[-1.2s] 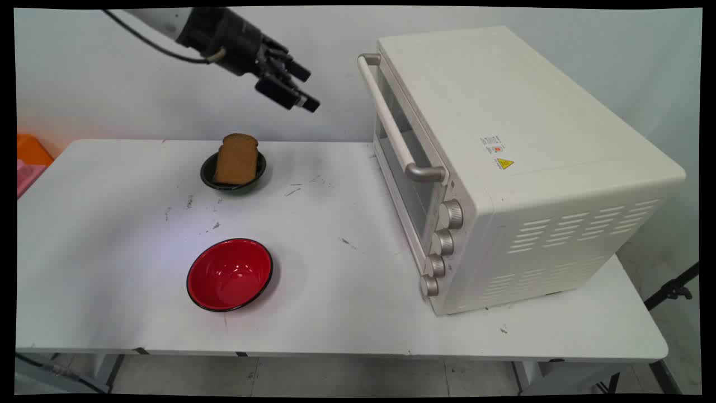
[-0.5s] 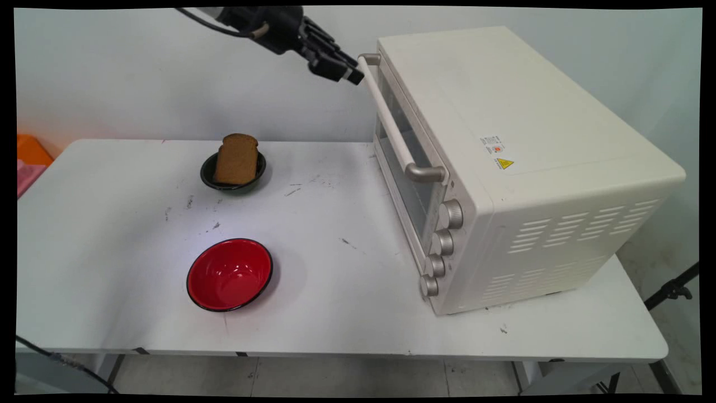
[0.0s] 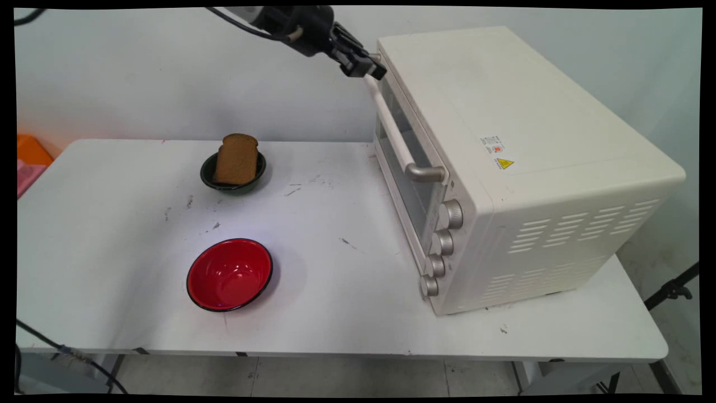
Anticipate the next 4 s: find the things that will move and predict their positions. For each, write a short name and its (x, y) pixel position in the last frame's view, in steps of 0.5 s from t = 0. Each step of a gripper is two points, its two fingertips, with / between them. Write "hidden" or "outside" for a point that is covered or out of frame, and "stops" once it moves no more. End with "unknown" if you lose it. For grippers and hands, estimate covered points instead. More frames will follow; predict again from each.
oven door with glass and handle: (403, 151) (403, 151) (401, 152) (395, 155) (383, 159) (372, 164) (361, 170) (351, 177) (346, 181)
black robot gripper: (383, 74)/(375, 63) (392, 86)/(385, 77) (391, 98)/(386, 90) (383, 109)/(379, 101) (365, 119)/(362, 112) (347, 129)/(345, 123) (328, 142)/(327, 135) (311, 154)/(309, 147) (300, 161)/(299, 154)

